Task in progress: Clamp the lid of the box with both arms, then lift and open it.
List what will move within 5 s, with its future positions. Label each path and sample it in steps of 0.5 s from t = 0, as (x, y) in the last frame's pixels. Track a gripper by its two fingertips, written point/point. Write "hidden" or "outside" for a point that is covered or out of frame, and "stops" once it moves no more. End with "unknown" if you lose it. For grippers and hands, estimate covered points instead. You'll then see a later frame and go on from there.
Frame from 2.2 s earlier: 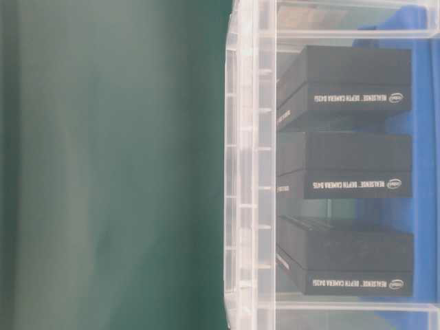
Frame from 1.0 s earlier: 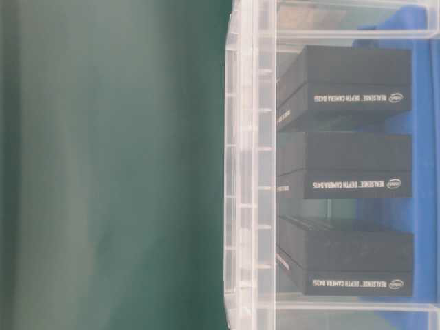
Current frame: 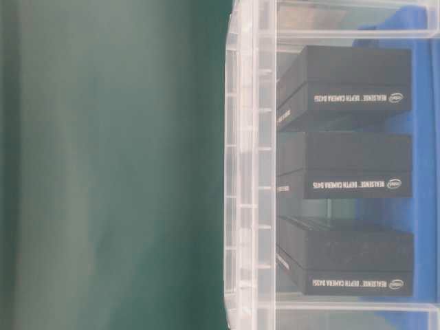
clear plastic box lid: (241, 169) (241, 169) (241, 169) (241, 169) (241, 169) (241, 169) (241, 169) (241, 169) (241, 169) (221, 168) (198, 168)
right gripper: outside outside outside outside outside outside (265, 3)/(265, 0) (265, 3)/(265, 0) (265, 3)/(265, 1) (251, 2)/(251, 0) (235, 1)/(235, 0)

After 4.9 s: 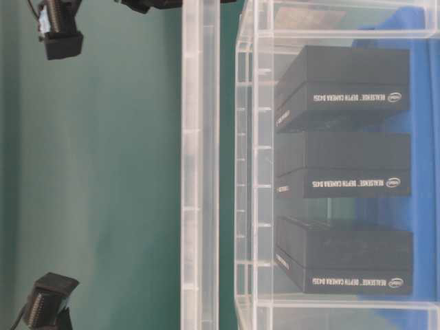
clear plastic box lid: (200, 168) (190, 167) (184, 166) (176, 166) (179, 168) (188, 169) (287, 170) (387, 171) hidden hidden hidden

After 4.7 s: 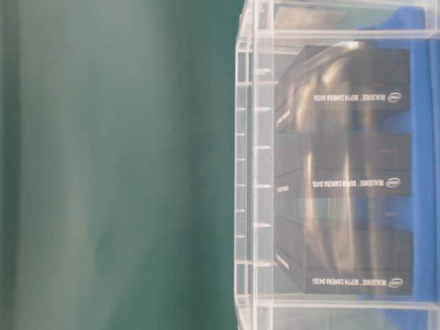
right gripper: outside outside outside outside outside outside outside (75, 42)/(68, 46) (99, 30)/(92, 34) (113, 28)/(105, 31) (122, 26)/(114, 30)

